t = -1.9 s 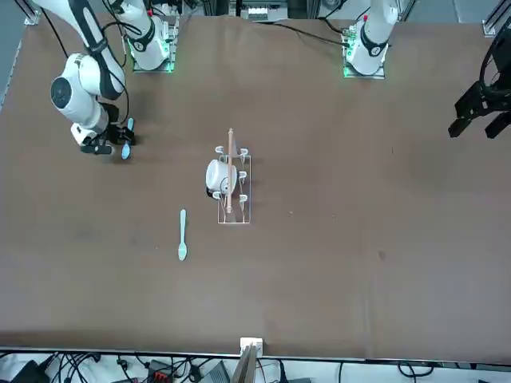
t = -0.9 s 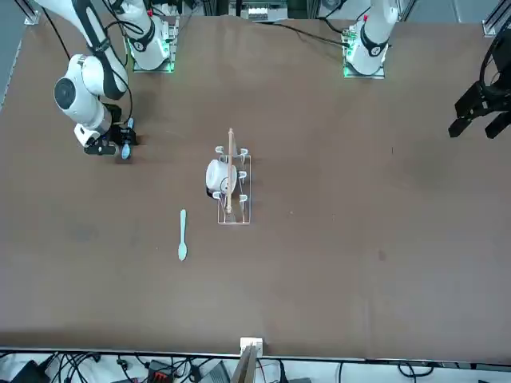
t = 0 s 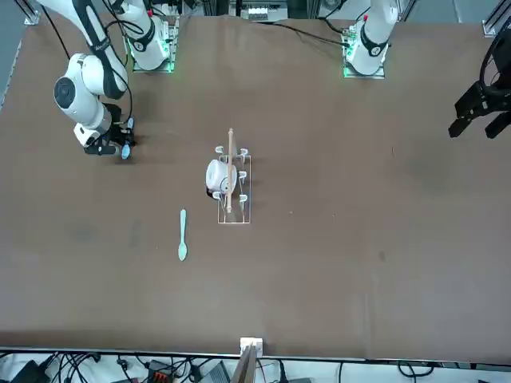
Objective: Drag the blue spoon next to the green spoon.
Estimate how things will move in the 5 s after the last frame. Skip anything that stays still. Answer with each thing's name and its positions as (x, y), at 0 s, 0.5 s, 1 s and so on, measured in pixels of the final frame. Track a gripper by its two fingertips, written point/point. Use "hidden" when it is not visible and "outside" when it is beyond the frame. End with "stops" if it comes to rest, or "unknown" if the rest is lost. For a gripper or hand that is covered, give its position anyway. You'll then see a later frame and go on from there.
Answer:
blue spoon: (128, 140) (129, 140) (129, 140) (130, 140) (129, 140) (123, 140) (118, 150) (114, 164) (112, 189) (125, 216) (134, 229)
left gripper: (125, 141)/(136, 143) (127, 140)/(135, 143) (128, 140)/(134, 142) (129, 140)/(133, 141) (128, 140)/(132, 141) (122, 140)/(127, 142) (116, 150)/(121, 152) (113, 165)/(118, 167) (111, 190)/(117, 191) (125, 216)/(130, 219) (134, 228)/(139, 230)

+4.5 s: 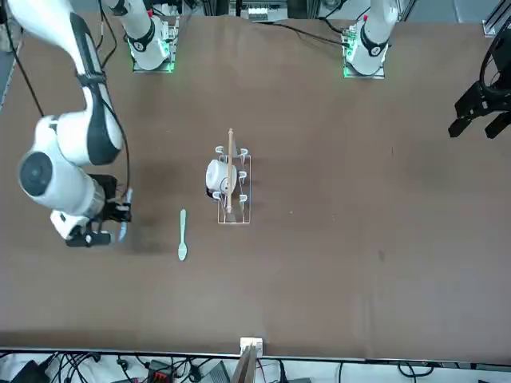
blue spoon: (125, 216) (134, 229) (143, 237) (148, 234) (150, 232) (152, 232) (154, 233) (157, 234) (160, 234) stops
left gripper: (125, 216)/(130, 219) (134, 228)/(139, 230) (142, 236)/(147, 238) (147, 233)/(154, 234) (149, 233)/(155, 234) (151, 234)/(157, 236) (153, 236)/(159, 238) (156, 236)/(162, 238) (159, 236)/(165, 238) (159, 237)/(167, 239) (158, 239)/(168, 241)

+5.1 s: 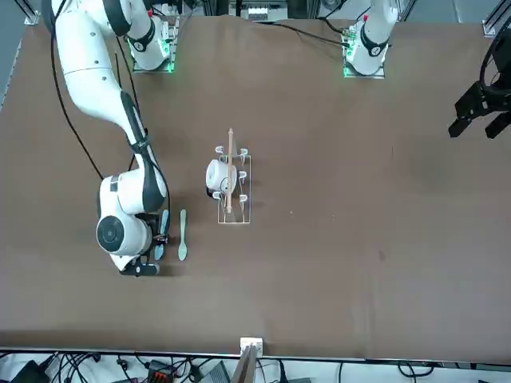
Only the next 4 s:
left gripper: (157, 239)/(168, 241) (156, 243)/(168, 244) (129, 239)/(140, 242) (92, 209)/(99, 208) (54, 179)/(59, 175) (40, 161)/(43, 155) (48, 156)/(51, 150) (56, 150)/(59, 145) (60, 148)/(63, 142)

